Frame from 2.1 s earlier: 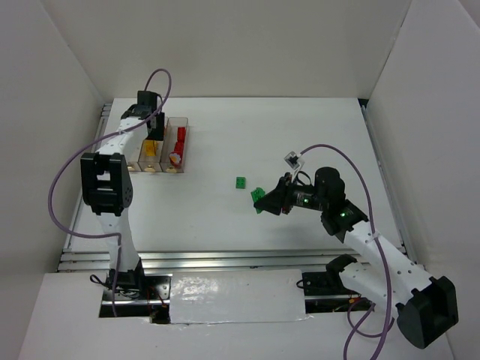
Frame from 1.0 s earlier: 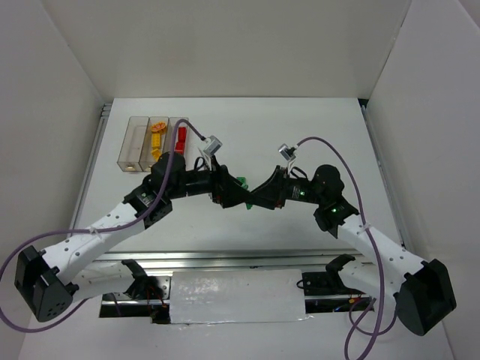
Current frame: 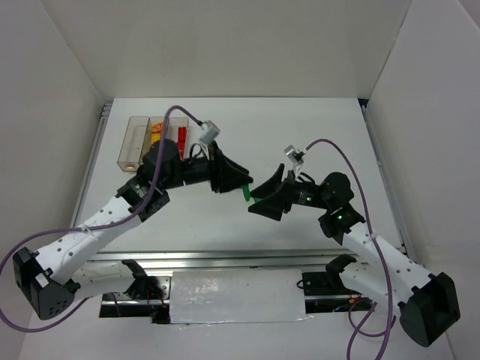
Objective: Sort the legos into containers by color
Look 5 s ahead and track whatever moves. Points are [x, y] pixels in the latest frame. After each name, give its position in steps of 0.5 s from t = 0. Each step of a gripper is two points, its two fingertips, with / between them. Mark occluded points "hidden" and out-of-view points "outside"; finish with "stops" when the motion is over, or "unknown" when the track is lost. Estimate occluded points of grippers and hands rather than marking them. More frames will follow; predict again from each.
green rectangular lego brick: [246, 191] hidden hidden [137, 145] [137, 145] hidden [137, 145] stops
green rounded lego brick: [259, 193] [259, 193] [259, 193] [259, 193] [259, 193] [259, 193] hidden [242, 198] [246, 198] [249, 197] [249, 204]
green sloped lego brick: [259, 198] [259, 198] [259, 198] [259, 198] [259, 198] [259, 198] hidden [242, 203] [247, 202] [250, 202] [248, 209]
robot's left gripper: [248, 172]/[252, 178] [157, 105]/[167, 108] [125, 125]/[135, 127] [119, 125]/[139, 128] [123, 110]/[148, 104] [170, 171]/[192, 171] [181, 191]/[199, 193] [228, 204]/[238, 203] [246, 208]/[250, 209] [245, 209]/[254, 209] [236, 194]/[246, 194]
robot's right gripper: [249, 206]/[249, 193] [259, 202]/[271, 193] [256, 209]/[268, 200] [254, 210]/[266, 203] [253, 189]/[275, 191] [251, 196]/[271, 192] [249, 202]/[260, 198] [235, 206]/[243, 197] [244, 205]/[252, 196] [242, 204]/[250, 195] [243, 213]/[250, 202]

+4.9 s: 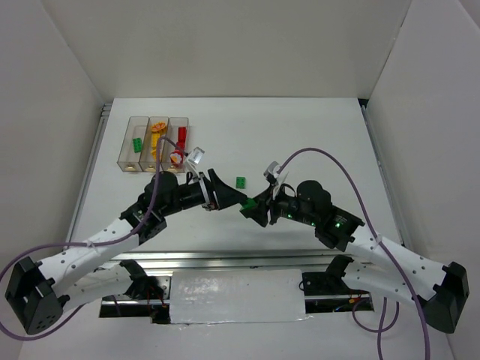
green sloped lego brick: [249, 209] [246, 211] hidden hidden [251, 212] [247, 219] [247, 220] [248, 218] [248, 218] [249, 212] [250, 214]
robot's left gripper: [236, 196]/[247, 196] [239, 197]/[249, 196] [246, 199]/[254, 199] [253, 200]/[257, 201] [255, 200]/[255, 207] [251, 209]/[249, 218] [251, 209]/[249, 218] [253, 207]/[250, 216] [252, 207]/[250, 216] [255, 201]/[249, 222] [246, 183]/[252, 199]
robot's right gripper: [243, 211]/[250, 200] [241, 213]/[247, 201] [241, 206]/[248, 195] [235, 210]/[251, 188] [252, 211]/[262, 191] [251, 216]/[254, 199] [252, 222]/[253, 208] [252, 218]/[253, 207] [250, 215]/[250, 207] [252, 213]/[252, 204] [254, 214]/[254, 205]

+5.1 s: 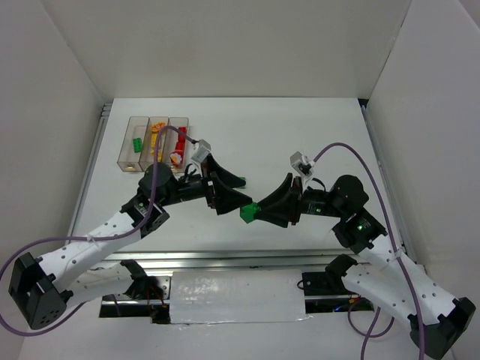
green rounded lego brick: [248, 211] [247, 207] [248, 194] [247, 192] [247, 190] [247, 189] [247, 188] [240, 185] hidden hidden [138, 156]
green sloped lego brick: [251, 214] [251, 212] [251, 199] [250, 198] [250, 195] [250, 194] [251, 191] [253, 185] [266, 172] [262, 180] [258, 183]
robot's left gripper: [245, 182]/[252, 198] [242, 186]/[245, 204] [235, 177]/[240, 194] [244, 186]/[245, 204] [247, 189]/[244, 209] [250, 195]/[249, 206] [250, 192]/[251, 201] [244, 186]/[245, 194] [162, 144]/[172, 142] [127, 146]/[137, 145] [116, 150]/[139, 147]
robot's right gripper: [254, 214]/[255, 205] [254, 210]/[255, 202] [255, 196]/[257, 189] [254, 196]/[255, 189] [255, 191]/[256, 184] [254, 193]/[254, 185] [255, 191]/[255, 184] [256, 189]/[257, 182] [268, 175]/[273, 171] [264, 184]/[269, 180] [260, 187]/[265, 183]

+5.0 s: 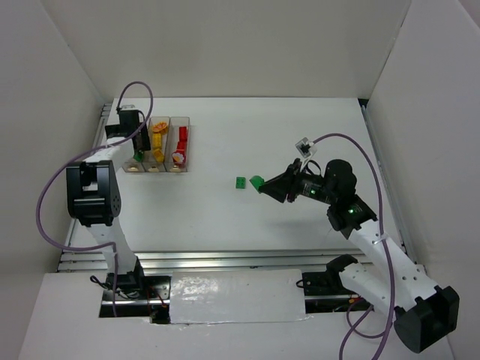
green sloped lego brick: [257, 183] [243, 173] [220, 178] [226, 180] [228, 181] [229, 182] [223, 172] [211, 151] hidden hidden [133, 151]
robot's left gripper: [115, 150]/[138, 147] [114, 120]/[137, 108] [209, 176]/[217, 181] [221, 172]/[224, 181] [226, 176]/[229, 184] [227, 174]/[229, 181] [228, 174]/[229, 178] [170, 118]/[179, 118] [115, 130]/[125, 129] [117, 143]/[139, 140] [161, 118]/[185, 116]
robot's right gripper: [260, 187]/[264, 183] [244, 175]/[251, 174] [223, 181]/[225, 178] [229, 185]/[229, 181] [232, 187]/[232, 183] [230, 187]/[230, 183] [231, 188]/[230, 182] [251, 181]/[257, 178] [258, 178]/[273, 179] [257, 180]/[272, 182] [272, 169]/[291, 174]

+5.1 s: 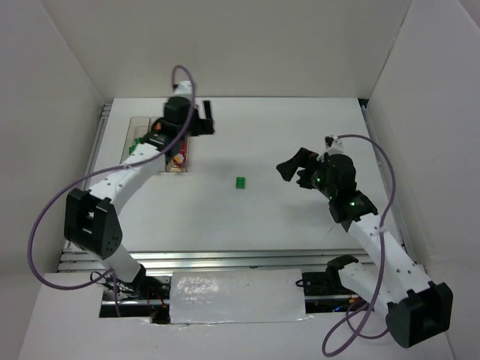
small green square lego: [241, 182] [241, 182] [241, 182] hidden hidden [141, 139] [143, 137] [145, 132] stops
robot's left gripper: [185, 121]/[210, 121] [228, 179]/[250, 179] [237, 182]/[244, 182] [181, 125]/[191, 125] [125, 135]/[134, 135] [118, 137]/[141, 134] [109, 127]/[130, 122] [109, 118]/[133, 109] [82, 167]/[112, 155] [98, 195]/[127, 188] [93, 201]/[123, 191]
robot's right gripper: [278, 166]/[298, 172] [293, 169]/[316, 175] [292, 172]/[315, 178] [288, 175]/[310, 179] [281, 179]/[302, 182] [279, 181]/[300, 183] [278, 181]/[299, 183] [283, 174]/[305, 177] [329, 168]/[355, 171] [344, 193]/[372, 194] [336, 193]/[363, 194]

